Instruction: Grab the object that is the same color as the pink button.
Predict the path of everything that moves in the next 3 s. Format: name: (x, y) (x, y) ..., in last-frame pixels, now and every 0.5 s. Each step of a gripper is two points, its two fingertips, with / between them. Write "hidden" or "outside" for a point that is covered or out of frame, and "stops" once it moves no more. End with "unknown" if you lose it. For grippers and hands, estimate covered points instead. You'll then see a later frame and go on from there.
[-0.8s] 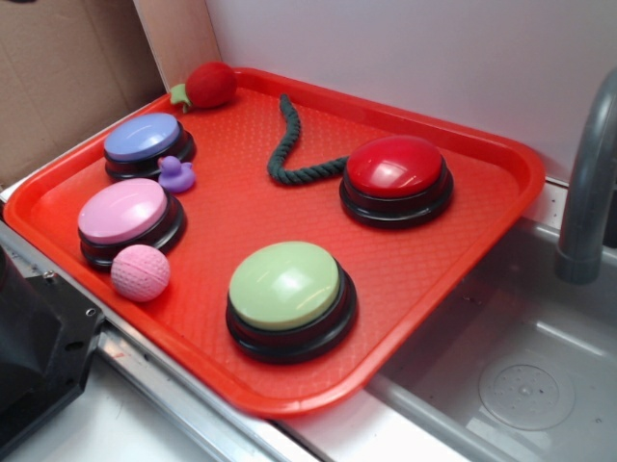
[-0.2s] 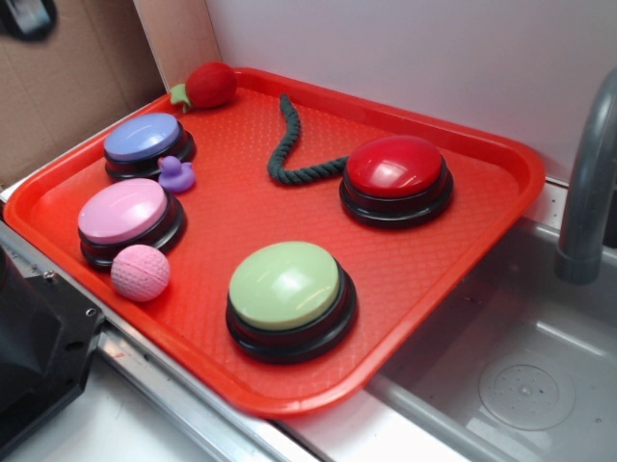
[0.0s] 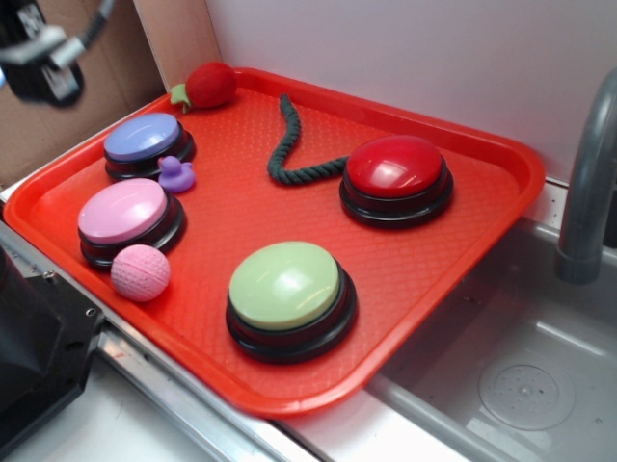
pink dimpled ball: (141, 273) (143, 275) (143, 274) (142, 271) (139, 203) (145, 59) (176, 22)
robot's right gripper: outside/(52, 80) (45, 205)/(112, 207) (105, 271)/(168, 281) (129, 291)/(183, 307) (130, 256)/(165, 267) (136, 84)/(169, 89) (162, 19)/(195, 26)

